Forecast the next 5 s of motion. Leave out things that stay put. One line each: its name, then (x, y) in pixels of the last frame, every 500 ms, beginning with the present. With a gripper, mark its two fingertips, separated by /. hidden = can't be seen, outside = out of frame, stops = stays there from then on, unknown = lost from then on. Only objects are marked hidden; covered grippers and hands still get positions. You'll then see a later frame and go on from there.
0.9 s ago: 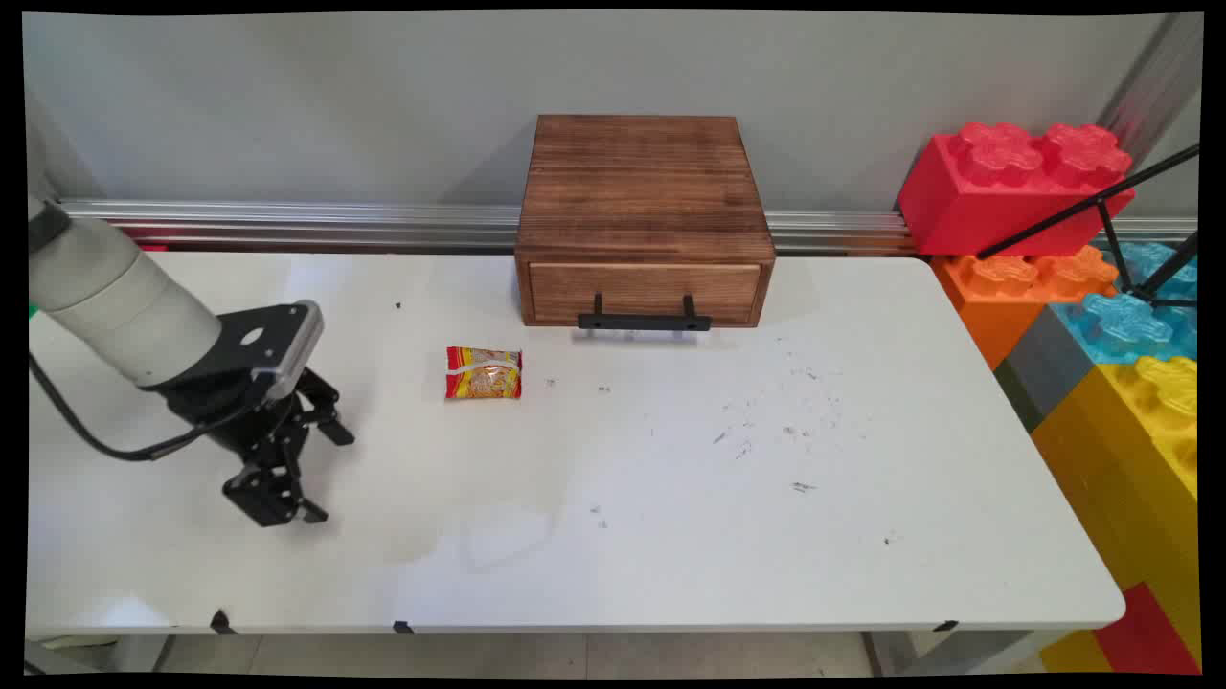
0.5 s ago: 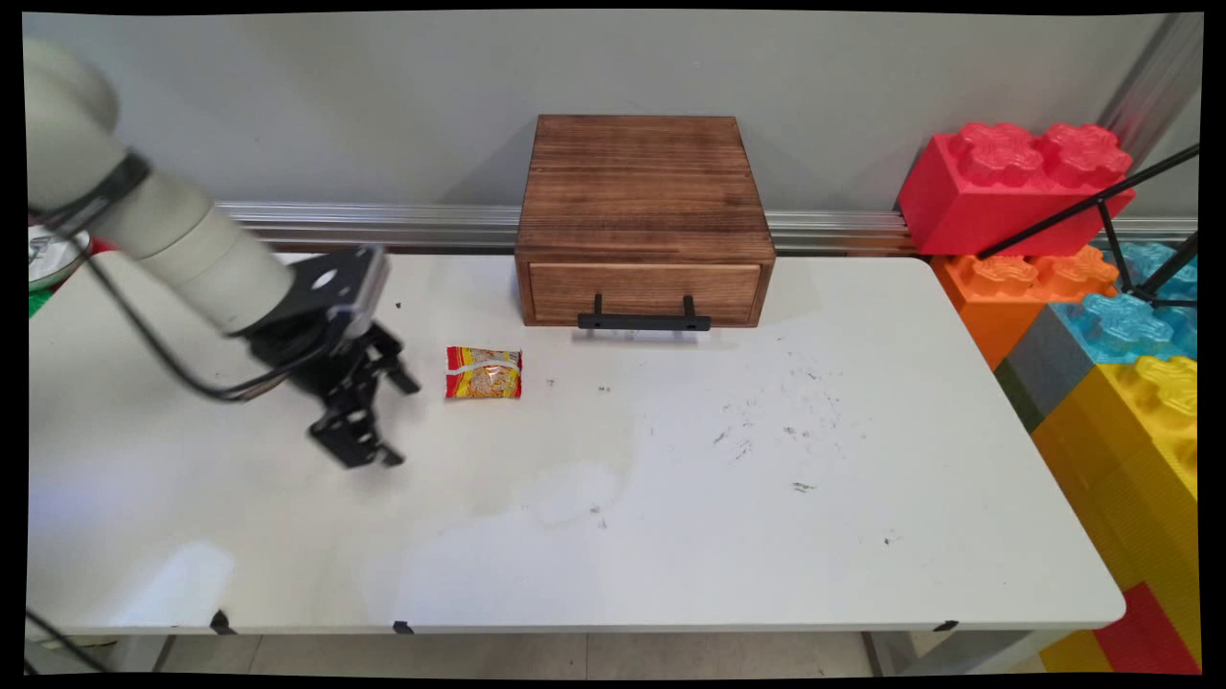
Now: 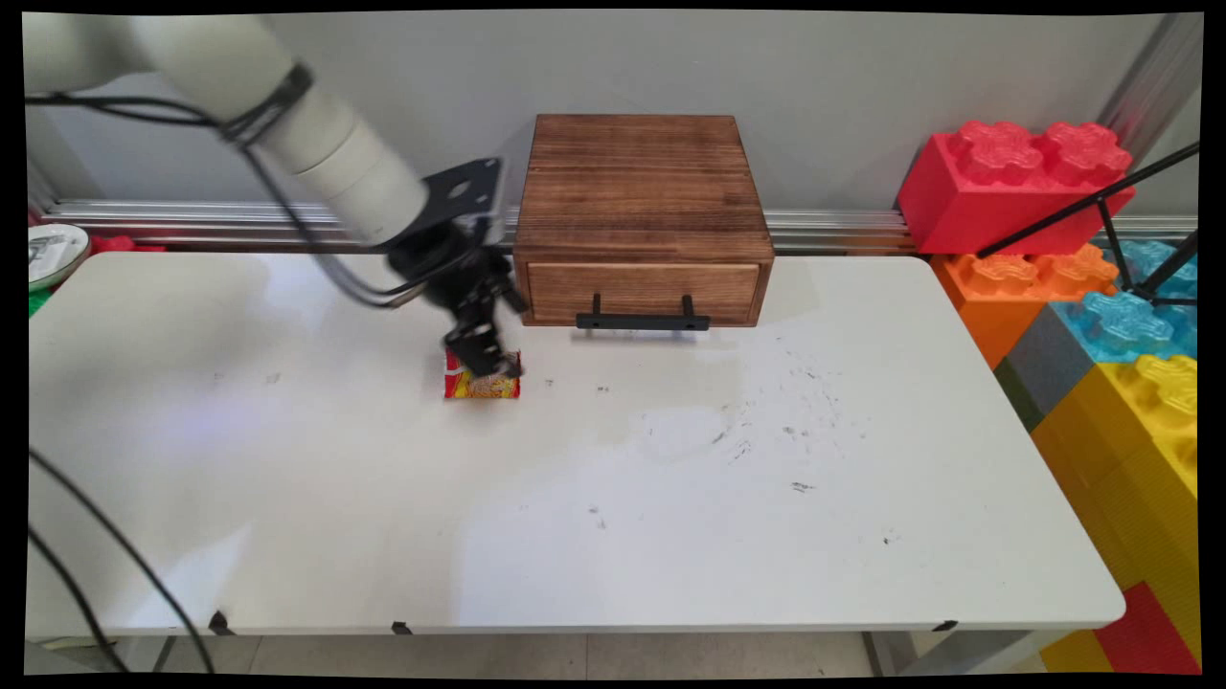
wooden drawer with black handle: (642, 226) (642, 226) (642, 226) (642, 226) (642, 226) (642, 226) (642, 232) (643, 254) (645, 279) (647, 305) (649, 330)
gold wrapped candy: hidden hidden hidden hidden hidden hidden hidden hidden (651, 276) (651, 289) (651, 312)
dark green wrapped candy: hidden hidden hidden hidden hidden hidden hidden hidden (680, 278) (680, 291) (681, 314)
blue box: hidden hidden hidden hidden hidden hidden hidden (651, 285) (653, 308) (654, 336) (656, 361)
robot gripper: (525, 308)/(517, 371) (604, 276)/(602, 339) (632, 288)/(634, 348) (649, 300)/(654, 357) (652, 310)/(658, 367) (652, 317)/(658, 376) (655, 329)/(660, 389) (657, 358)/(666, 422) (663, 390)/(674, 462) (670, 425)/(682, 502) (672, 458)/(683, 542)

